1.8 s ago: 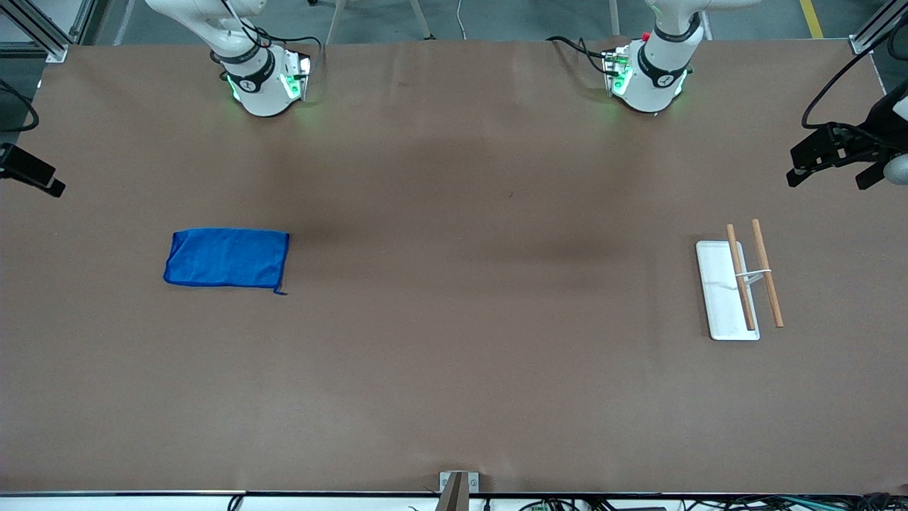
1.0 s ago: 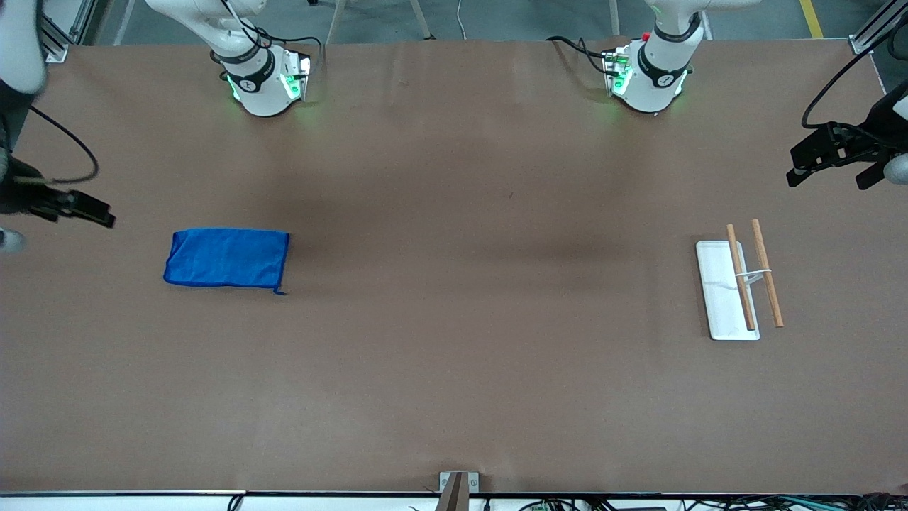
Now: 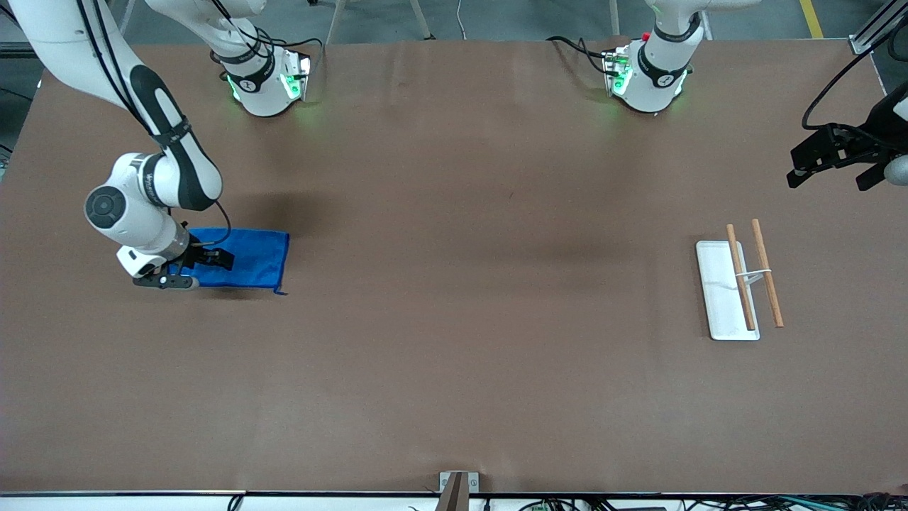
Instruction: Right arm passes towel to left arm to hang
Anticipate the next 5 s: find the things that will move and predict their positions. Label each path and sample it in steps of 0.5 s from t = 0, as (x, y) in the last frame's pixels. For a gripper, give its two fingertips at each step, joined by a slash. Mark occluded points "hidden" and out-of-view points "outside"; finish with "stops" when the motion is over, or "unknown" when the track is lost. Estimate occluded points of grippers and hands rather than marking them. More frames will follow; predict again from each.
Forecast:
blue towel: (227, 258) (227, 258) (230, 261) (280, 254) (334, 246) (391, 237) (495, 213) (548, 176) (564, 151) (571, 146) (580, 137)
robot's left gripper: (792, 183)/(856, 185) (793, 183)/(856, 186) (789, 185)/(852, 188) (787, 185)/(850, 188) (775, 182)/(838, 187) (728, 169)/(789, 179) (646, 156)/(695, 176) (601, 154)/(631, 182) (617, 157)/(625, 190) (622, 139)/(614, 177) (619, 143)/(604, 180)
robot's right gripper: (192, 264)/(227, 266) (205, 264)/(232, 264) (219, 267)/(222, 267) (212, 278)/(214, 278) (238, 268)/(241, 268) (369, 235)/(371, 235) (486, 208)/(488, 207) (546, 175)/(548, 175) (567, 149)/(568, 148) (575, 144)/(577, 143) (585, 136)/(586, 136)

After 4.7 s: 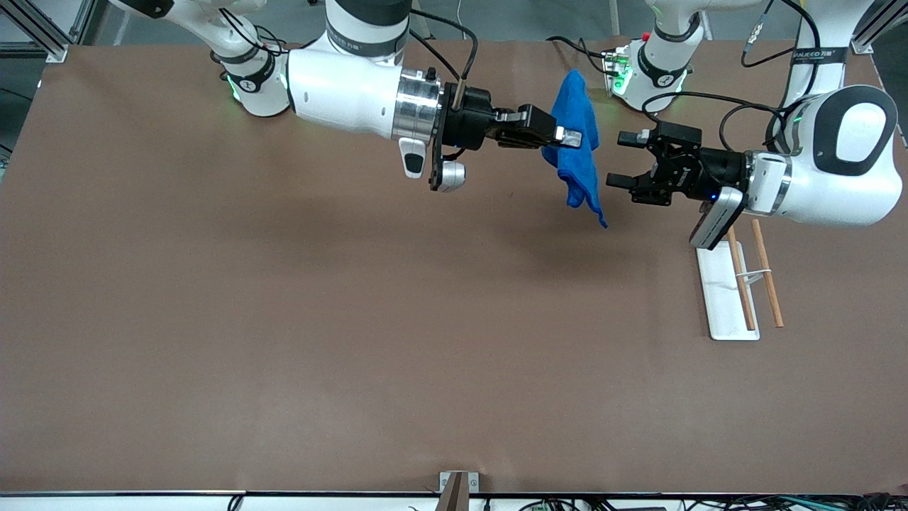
blue towel: (575, 143) (584, 132) (590, 127) (588, 126) (590, 125) (589, 132) (600, 221) (639, 243) (690, 252) (743, 262) (764, 268)
robot's left gripper: (619, 139)/(608, 177) (620, 145)/(603, 181) (607, 156)/(590, 189) (597, 165)/(587, 184) (599, 172)/(598, 173) (603, 172)/(602, 174) (617, 182)/(617, 183) (681, 215)/(681, 216) (754, 238)/(755, 239) (829, 255)/(830, 255) (852, 267)/(853, 266)
robot's right gripper: (579, 141)/(581, 140) (589, 131)/(590, 130) (596, 123)/(598, 122) (598, 121)/(600, 120) (599, 120)/(601, 119) (595, 124)/(602, 121) (497, 203)/(526, 197) (367, 282)/(404, 281) (228, 302)/(269, 312) (128, 268)/(177, 280) (54, 215)/(110, 225)

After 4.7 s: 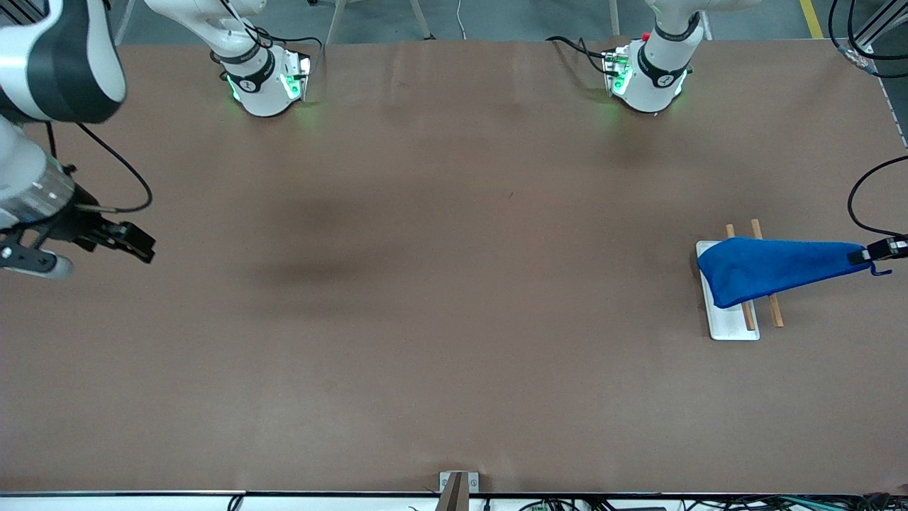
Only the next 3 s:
blue towel: (768, 267) (762, 269) (755, 271) (747, 271) (739, 271) stops
robot's left gripper: (853, 260)/(854, 259) (832, 278)/(833, 278) (819, 288)/(825, 286) (833, 292)/(860, 287) (839, 270)/(895, 279) (799, 195)/(864, 205) (799, 165)/(868, 174)
robot's right gripper: (95, 246)/(147, 257) (12, 185)/(71, 196) outside/(56, 186) outside/(48, 188) outside/(38, 187) stops

